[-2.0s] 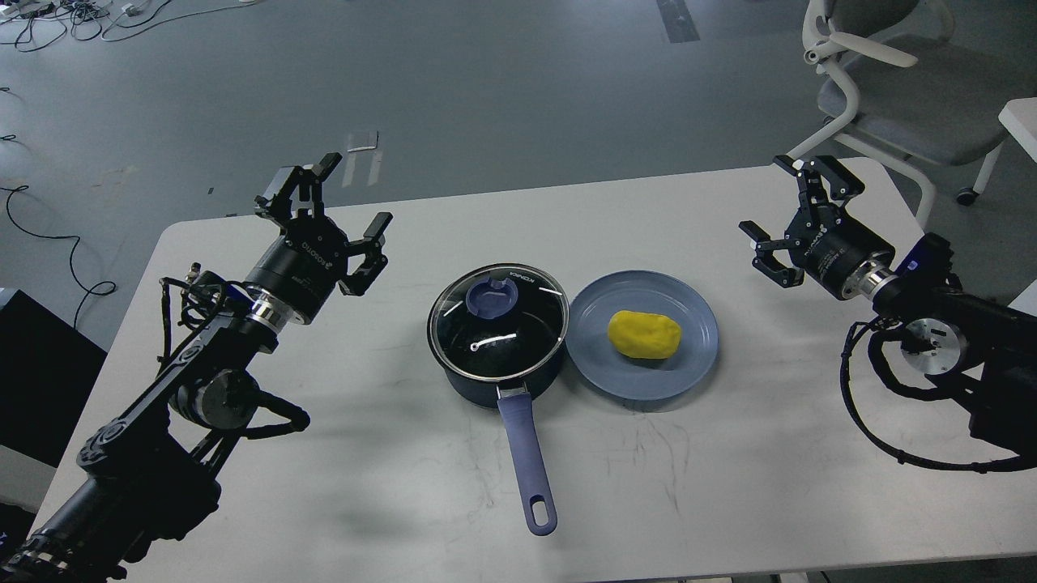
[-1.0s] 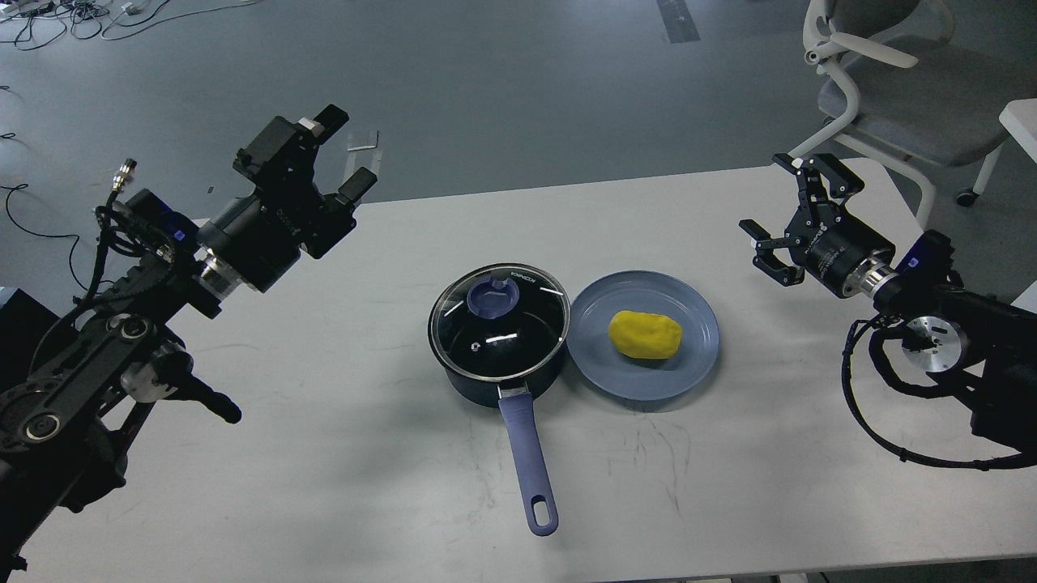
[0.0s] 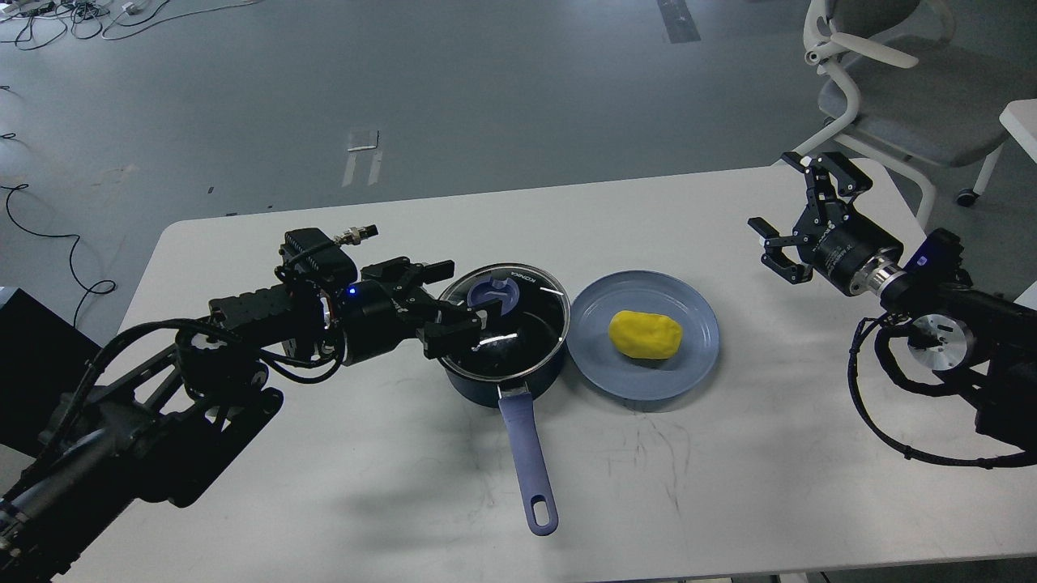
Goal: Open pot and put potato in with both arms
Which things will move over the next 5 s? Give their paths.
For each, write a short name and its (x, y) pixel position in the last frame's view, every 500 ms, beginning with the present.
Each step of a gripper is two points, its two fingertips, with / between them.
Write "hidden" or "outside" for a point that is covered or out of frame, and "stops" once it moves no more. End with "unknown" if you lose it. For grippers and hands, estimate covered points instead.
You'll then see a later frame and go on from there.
glass lid with blue knob: (499, 322) (499, 322) (499, 322) (499, 322) (470, 293) (408, 298) (335, 336) (307, 366) (310, 376) stops
robot's left gripper: (503, 301)/(460, 266) (517, 310)/(474, 277) (523, 316)/(480, 284) (519, 305)/(492, 286) (517, 286)/(498, 271) (390, 280)/(369, 262) (319, 312)/(295, 305) (317, 341)/(292, 335) (329, 360)/(285, 350) (308, 296)/(265, 299) (215, 95)/(254, 153)
robot's right gripper: (790, 154)/(756, 214) (788, 157)/(755, 217) (789, 159)/(755, 219) (789, 160)/(755, 220) (790, 162)/(756, 221) (793, 161)/(759, 221) (789, 169)/(756, 228) (791, 173)/(758, 232) (789, 174)/(756, 233) (794, 176)/(761, 234) (790, 168)/(757, 227)

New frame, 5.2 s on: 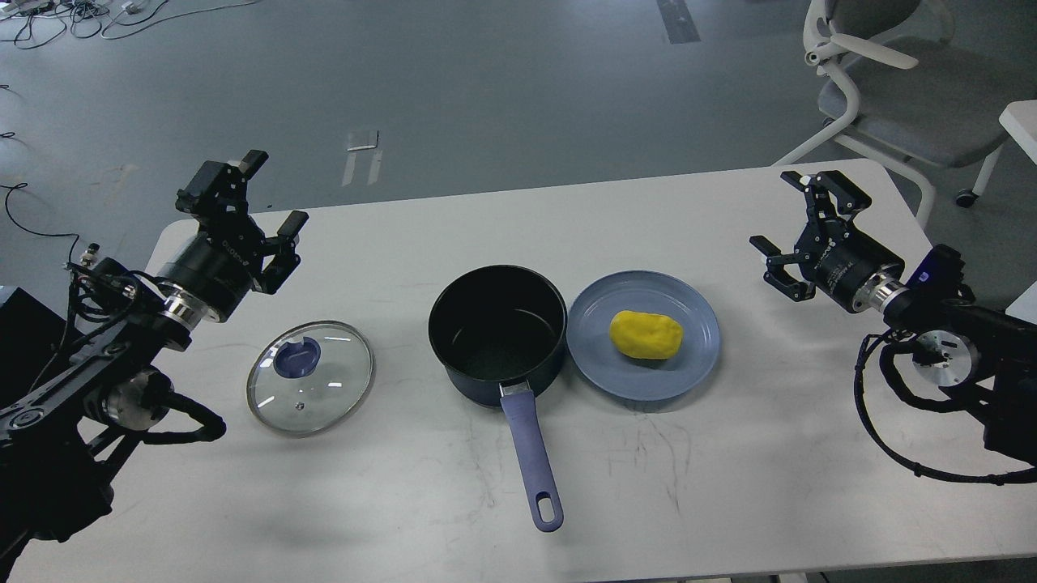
yellow potato: (645, 335) (645, 335) (645, 335) (645, 335) (645, 335) (640, 328) (594, 291) (500, 273) (508, 284) (515, 298) (506, 325)
robot's left gripper: (247, 140)/(288, 195) (260, 142)/(304, 197) (264, 135)/(309, 191) (267, 131)/(313, 187) stops
robot's right gripper: (790, 172)/(757, 231) (745, 107)/(752, 164) (651, 287)/(690, 250) (636, 332)/(659, 278) (621, 356)/(642, 302) (633, 353)/(639, 338) (593, 288)/(597, 279) (492, 290)/(496, 281) (509, 299)/(514, 291) (504, 318)/(527, 286) (502, 319)/(536, 276)

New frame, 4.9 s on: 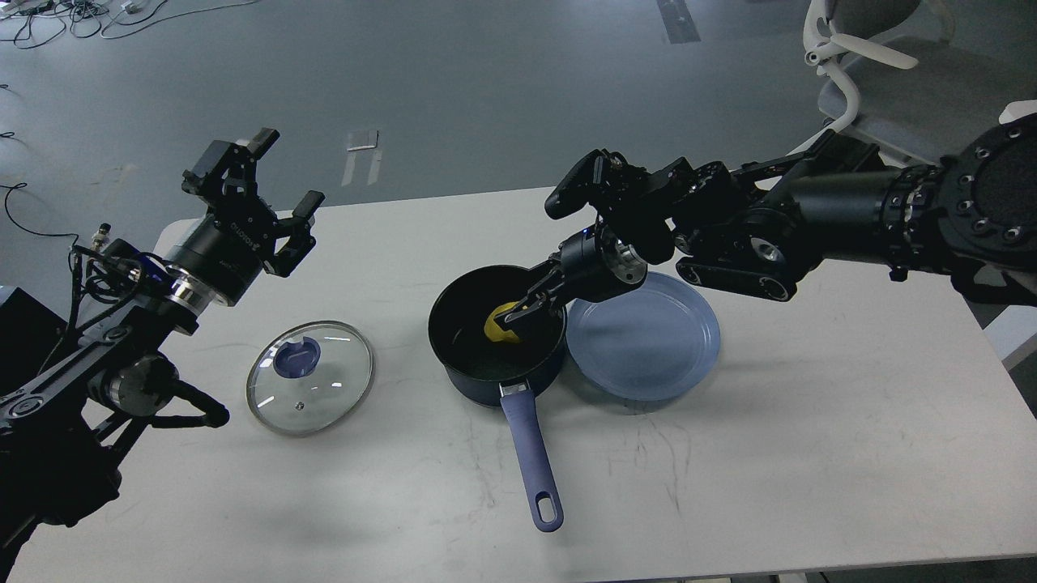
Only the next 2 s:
yellow potato: (512, 322) (476, 335) (499, 358) (512, 353) (512, 353)
robot's left gripper: (264, 125)/(310, 181) (258, 122)/(305, 179) (261, 120)/(310, 176) (276, 127)/(326, 182) (283, 134)/(333, 188)
robot's right gripper: (502, 320)/(536, 276) (458, 253)/(501, 219) (661, 74)/(675, 125) (755, 118)/(720, 180) (763, 153)/(724, 214)

